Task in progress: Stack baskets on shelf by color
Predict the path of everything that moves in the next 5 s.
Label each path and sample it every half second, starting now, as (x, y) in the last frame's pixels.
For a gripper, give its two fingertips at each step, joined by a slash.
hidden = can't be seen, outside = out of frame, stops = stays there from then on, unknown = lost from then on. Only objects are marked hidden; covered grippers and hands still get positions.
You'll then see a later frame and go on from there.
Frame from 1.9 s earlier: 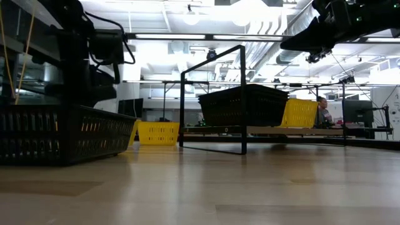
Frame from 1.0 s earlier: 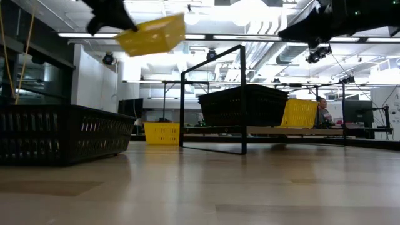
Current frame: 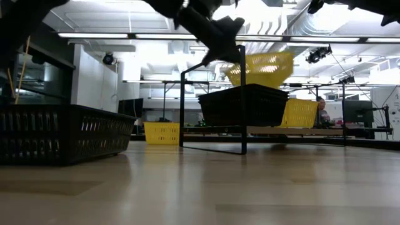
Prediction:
yellow plastic basket: (261, 71) (277, 78) (287, 82) (298, 108) (298, 110) (298, 110) (298, 110) (298, 110) (296, 110) (292, 109) (288, 109)
robot's left gripper: (244, 63)/(244, 63) (256, 68)/(256, 68) (260, 76)/(260, 76) (260, 76)/(262, 74) (242, 51)/(249, 45) outside (195, 7)/(196, 1) (184, 30)/(184, 30) (181, 39)/(181, 39) (180, 45)/(180, 45) (179, 52)/(179, 52)
robot's right gripper: outside outside outside outside outside (286, 44)/(286, 44) (312, 60)/(312, 60) (337, 102)/(337, 102) (322, 107)/(322, 107) (307, 100)/(307, 100) (305, 99)/(305, 99)

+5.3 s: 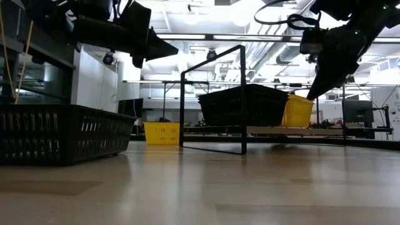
yellow plastic basket: (162, 133) (162, 133) (162, 133) (162, 133) (163, 133) (167, 129) (184, 109) (202, 88) (220, 65) (233, 56) (238, 56)
robot's left gripper: (179, 52)/(179, 52) (168, 80)/(172, 79) (169, 108)/(178, 109) (165, 122)/(173, 126) (161, 123)/(169, 127) (159, 127)/(161, 128) (168, 101)/(168, 101) (186, 71)/(186, 71) (199, 54)/(199, 54) (211, 49)/(211, 49) (216, 46)/(216, 46)
robot's right gripper: (308, 98)/(308, 98) (297, 70)/(297, 70) (297, 70)/(297, 70) (296, 69)/(296, 69) (295, 69)/(295, 69) (295, 69)/(295, 69) (281, 55)/(281, 55) (272, 48)/(272, 48) (268, 41)/(268, 41) (261, 40)/(270, 48) (254, 49)/(264, 56)

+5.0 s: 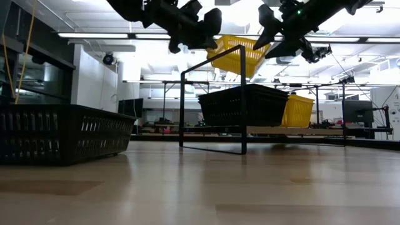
yellow plastic basket: (238, 56) (240, 53) (256, 43) (271, 32) (289, 58) (281, 66) (274, 72) (279, 82) (284, 91) (287, 93) (288, 94)
robot's left gripper: (216, 46)/(216, 46) (220, 44)/(220, 44) (225, 29)/(233, 25) (218, 0)/outside (196, 13)/(199, 8) (196, 23)/(198, 19) (195, 26)/(197, 22) (195, 28)/(197, 25) stops
robot's right gripper: (254, 49)/(264, 56) (264, 49)/(265, 50) (283, 47)/(283, 47) (300, 36)/(300, 36) (313, 45)/(313, 45) (308, 55)/(308, 56) (303, 65)/(303, 65) (301, 74)/(301, 74) (302, 69)/(309, 71) (292, 55)/(305, 55) (311, 54)/(318, 51)

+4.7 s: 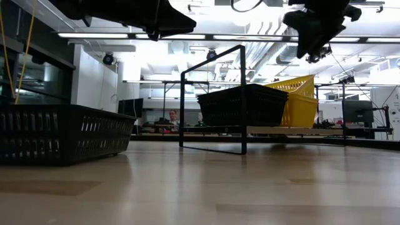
yellow plastic basket: (288, 94) (288, 94) (288, 94) (288, 94) (288, 94) (288, 94) (288, 94) (288, 94) (288, 94) (290, 103) (291, 106)
robot's left gripper: (194, 29)/(197, 25) (194, 30)/(197, 25) (194, 27)/(197, 21) (194, 27)/(197, 22) (181, 20)/(184, 15) (182, 21)/(183, 14) (182, 17)/(183, 9) (182, 19)/(183, 11) (182, 19)/(183, 11) (182, 20)/(183, 12) (172, 36)/(172, 31)
robot's right gripper: (300, 58)/(309, 55) (312, 54)/(318, 55) (302, 43)/(305, 48) (301, 42)/(305, 45) (299, 45)/(304, 47) (289, 46)/(293, 49) (280, 45)/(283, 50) (277, 62)/(277, 62) (280, 74)/(280, 74) (279, 72)/(279, 72) (273, 39)/(273, 39)

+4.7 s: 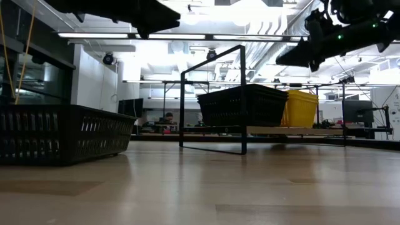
small dark plastic basket: hidden hidden hidden hidden hidden hidden hidden (361, 33) (338, 45) (300, 66) (308, 89)
robot's left gripper: (180, 24)/(181, 18) (171, 40)/(170, 36) (170, 42)/(169, 38) (170, 42)/(170, 38) (169, 43)/(169, 38) (170, 43)/(169, 38) (170, 43)/(169, 39) (169, 44)/(169, 40) stops
robot's right gripper: (276, 62)/(276, 62) (273, 33)/(273, 33) (281, 31)/(280, 34) outside outside outside outside outside (317, 17)/(317, 17) (325, 68)/(325, 68) (336, 93)/(336, 93)

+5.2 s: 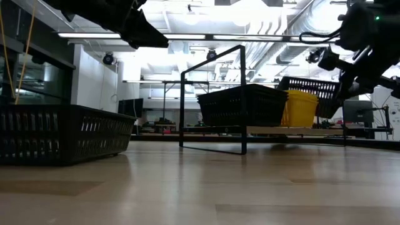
small dark plastic basket: (310, 97) (314, 109) (314, 114) stops
black plastic basket: (64, 134) (64, 134) (64, 134) (64, 134) (64, 134) (64, 134) (64, 134) (64, 134) (64, 134) (71, 116) (89, 66)
robot's left gripper: (168, 46)/(168, 43) (168, 46)/(168, 43) (168, 46)/(168, 43) (168, 47)/(168, 43) (170, 42)/(170, 38) (172, 32)/(170, 25) (175, 28)/(174, 21) (137, 59)/(128, 50) (122, 116)/(112, 114) (107, 134)/(97, 133) (121, 80)/(121, 80)
robot's right gripper: (337, 98)/(337, 98) (339, 107)/(339, 107) (331, 105)/(340, 109) (333, 102)/(345, 106) (311, 57)/(320, 59) (274, 34)/(273, 38) (270, 28)/(267, 32) (269, 29)/(267, 32) (270, 32)/(268, 35) (271, 36)/(269, 39) (274, 23)/(272, 28)

